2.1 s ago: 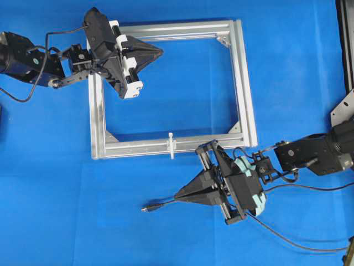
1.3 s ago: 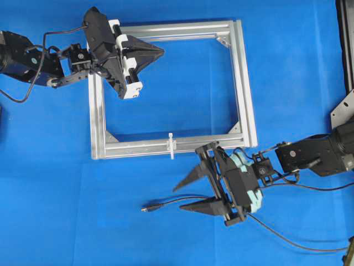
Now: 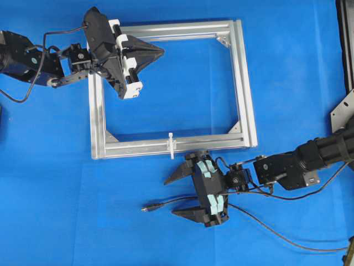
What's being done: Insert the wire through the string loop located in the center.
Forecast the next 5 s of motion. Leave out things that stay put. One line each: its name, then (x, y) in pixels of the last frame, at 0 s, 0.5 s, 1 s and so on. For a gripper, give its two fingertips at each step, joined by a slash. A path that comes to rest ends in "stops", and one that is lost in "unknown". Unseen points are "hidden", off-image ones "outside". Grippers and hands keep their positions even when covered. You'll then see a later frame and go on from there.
black wire with plug: (246, 214) (247, 212) (247, 211) (247, 208) (247, 206) (247, 206) (247, 205) (247, 205) (252, 202) (263, 194) (274, 185)
robot's right gripper: (173, 216)/(166, 184) (171, 205)/(170, 201) (170, 203)/(170, 202) (172, 204)/(171, 202) (173, 202)/(173, 200) (173, 201)/(173, 200) (173, 201)/(173, 200) (173, 201)/(173, 199) (175, 200)/(175, 199) (204, 190)/(203, 188) (211, 179)/(211, 177)

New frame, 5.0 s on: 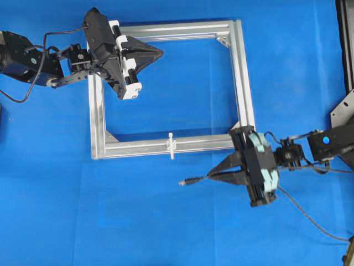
black wire with plug: (274, 185) (269, 163) (269, 162) (269, 162) (269, 162) (269, 162) (265, 163) (255, 166) (248, 168) stops
robot's left gripper: (160, 56)/(161, 58) (160, 56)/(161, 59) (160, 56)/(161, 59) (160, 56)/(161, 59) (160, 56)/(161, 59) (160, 56)/(161, 59) (160, 56)/(161, 59) (160, 56)/(161, 59) (159, 58)/(160, 60) (159, 78)/(160, 81) (156, 136)/(156, 138)
robot's right gripper: (211, 179)/(211, 178) (207, 149)/(207, 147) (207, 147)/(207, 146) (207, 147)/(207, 146) (207, 147)/(207, 146) (207, 147)/(207, 146) (207, 147)/(207, 146) (191, 149)/(191, 148) (170, 152)/(170, 150) stops

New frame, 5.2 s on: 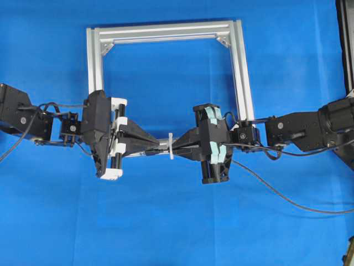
robot's left gripper: (153, 145)/(153, 147) (153, 144)/(153, 147) (154, 133)/(151, 165) (152, 134)/(150, 169) (152, 134)/(150, 170) (152, 134)/(150, 169) (152, 134)/(150, 169) (151, 136)/(149, 168) (150, 150)/(149, 155) stops
robot's right gripper: (170, 152)/(170, 151) (170, 152)/(170, 151) (170, 152)/(170, 151) (170, 152)/(170, 151) (170, 152)/(170, 151) (170, 152)/(170, 151) (171, 152)/(171, 151) (171, 152)/(171, 151) (171, 152)/(171, 151) (173, 164)/(172, 140) (174, 170)/(173, 137)

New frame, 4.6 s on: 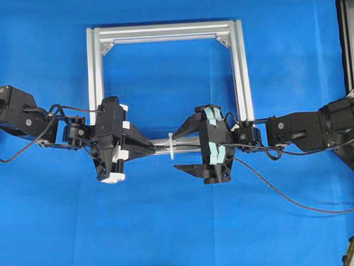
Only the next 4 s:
black wire with plug: (246, 165) (245, 165) (230, 178) (216, 176) (209, 174) (211, 175) stops
robot's left gripper: (150, 149)/(150, 154) (149, 149)/(149, 154) (117, 145)/(116, 150) (83, 146)/(82, 151) (73, 146)/(72, 151) (74, 141)/(72, 157) (75, 132)/(70, 167) (76, 131)/(68, 168) unknown

